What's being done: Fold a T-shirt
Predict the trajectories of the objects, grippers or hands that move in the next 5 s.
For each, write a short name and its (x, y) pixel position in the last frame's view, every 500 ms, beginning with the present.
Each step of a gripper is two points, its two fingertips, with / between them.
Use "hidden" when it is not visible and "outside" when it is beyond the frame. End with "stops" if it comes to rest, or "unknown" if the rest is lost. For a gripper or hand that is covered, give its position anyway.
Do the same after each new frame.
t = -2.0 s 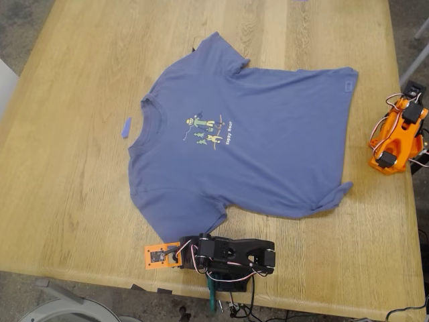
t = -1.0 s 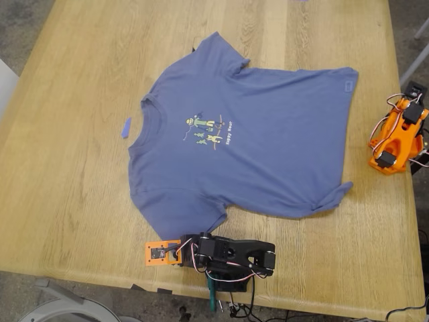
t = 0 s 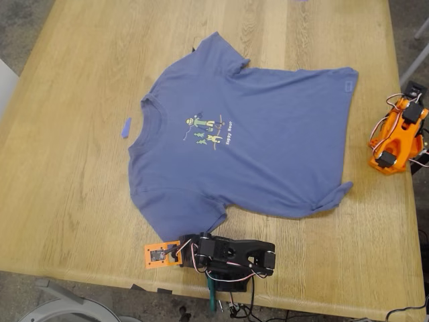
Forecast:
left gripper: (174, 254)/(175, 251) (165, 252)/(169, 244) (150, 243)/(161, 225) (146, 239)/(163, 204) (151, 213)/(176, 180) (155, 180)/(183, 158) (150, 171)/(177, 154) (141, 171)/(166, 154) (131, 176)/(153, 158) (128, 174)/(150, 157) (128, 171)/(151, 156)
right gripper: (389, 115)/(392, 114) (380, 110)/(390, 107) (373, 95)/(391, 90) (360, 98)/(380, 83) (345, 117)/(349, 93) (311, 137)/(307, 112) (278, 152)/(273, 129) (261, 155)/(257, 133) (255, 158)/(250, 136) (249, 158)/(245, 138) (250, 158)/(246, 139)

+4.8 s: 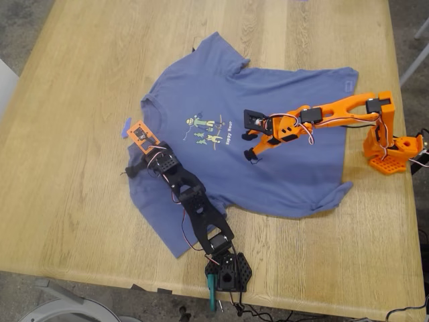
left gripper: (128, 172)/(151, 157) (128, 169)/(150, 155) (131, 167)/(147, 154) (135, 163)/(146, 152) (147, 153)/(151, 148) (155, 150)/(158, 146) stops
right gripper: (247, 156)/(243, 137) (253, 160)/(250, 141) (251, 158)/(248, 139) (249, 159)/(247, 140) (250, 160)/(249, 142) (248, 161)/(248, 144) (243, 170)/(244, 154) (243, 171)/(245, 157) (240, 174)/(243, 158) stops

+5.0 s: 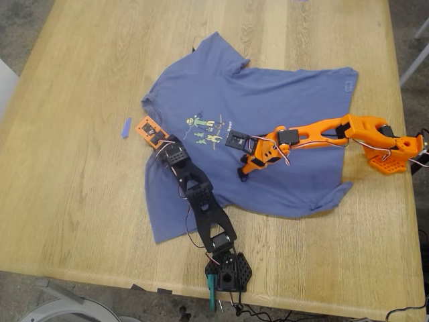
blue T-shirt: (239, 140) (241, 139) (242, 138) (244, 138) (251, 134) (258, 128) (264, 122) (269, 117) (273, 112) (276, 110) (277, 111)
left gripper: (156, 149)/(159, 146) (163, 148)/(166, 144) (170, 146)/(173, 143) (177, 145)/(180, 142) (190, 135)/(194, 134) (207, 134)/(211, 131) (238, 130)/(242, 129) (262, 131)/(266, 131) (286, 132)/(290, 133) (303, 140)/(307, 142) (313, 146)/(317, 147)
right gripper: (241, 176)/(243, 159) (241, 174)/(243, 161) (242, 173)/(243, 162) (243, 171)/(243, 164) (253, 152)/(252, 148) (249, 135)/(247, 131) (249, 121)/(247, 117) (248, 107)/(247, 103) (248, 94)/(247, 90) (251, 88)/(250, 84) (252, 88)/(251, 84)

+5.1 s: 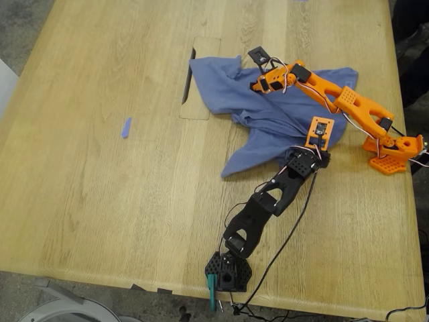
left gripper: (314, 147)/(319, 148) (309, 153)/(336, 172) (310, 148)/(349, 179) (296, 142)/(333, 172) (289, 134)/(326, 165) (280, 132)/(316, 161) (280, 132)/(311, 157) (287, 134)/(309, 154) (294, 135)/(307, 151) (295, 141)/(303, 149) (295, 141)/(301, 147)
right gripper: (252, 89)/(251, 85) (255, 84)/(255, 80) (257, 82)/(257, 78) stops

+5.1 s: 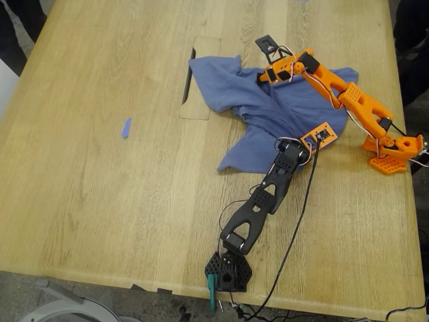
blue T-shirt: (275, 111) (271, 108) (261, 100) (262, 98) (265, 104) (268, 105) (308, 118) (320, 123) (334, 142) (328, 151) (316, 166)
left gripper: (295, 141)/(300, 147) (284, 132)/(290, 138) (269, 114)/(276, 119) (262, 103)/(271, 109) (252, 89)/(264, 95) (255, 84)/(269, 93) (274, 100)/(292, 115) (300, 109)/(323, 129) (317, 132)/(334, 154) (316, 146)/(326, 168) (286, 167)/(295, 181)
right gripper: (258, 80)/(257, 76) (260, 73)/(259, 69) (264, 64)/(264, 60) (267, 52)/(267, 46) (286, 36)/(288, 30) (312, 31)/(314, 23) (356, 33)/(359, 24) (374, 34)/(377, 25) (390, 53)/(391, 44) (389, 70)/(390, 62) (362, 93)/(362, 85)

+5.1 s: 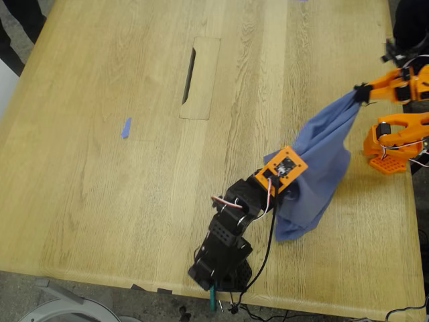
blue T-shirt: (314, 169) (301, 173) (293, 170) (278, 157) (264, 145) (260, 140) (261, 136) (269, 142) (270, 156) (273, 167) (276, 168)
left gripper: (279, 172)/(288, 184) (251, 166)/(260, 171) (231, 150)/(240, 153) (210, 133)/(219, 134) (196, 122)/(205, 122) (195, 118)/(204, 118) (200, 117)/(209, 117) (226, 134)/(235, 135) (251, 172)/(260, 176) (269, 207)/(276, 214) (274, 215)/(281, 222)
right gripper: (356, 97)/(355, 90) (315, 108)/(314, 102) (294, 104)/(294, 98) (275, 90)/(275, 85) (261, 77)/(263, 72) (261, 69)/(263, 64) (266, 62)/(269, 56) (283, 81)/(284, 75) (303, 110)/(303, 104) (322, 136)/(320, 130) (326, 144)/(324, 138)

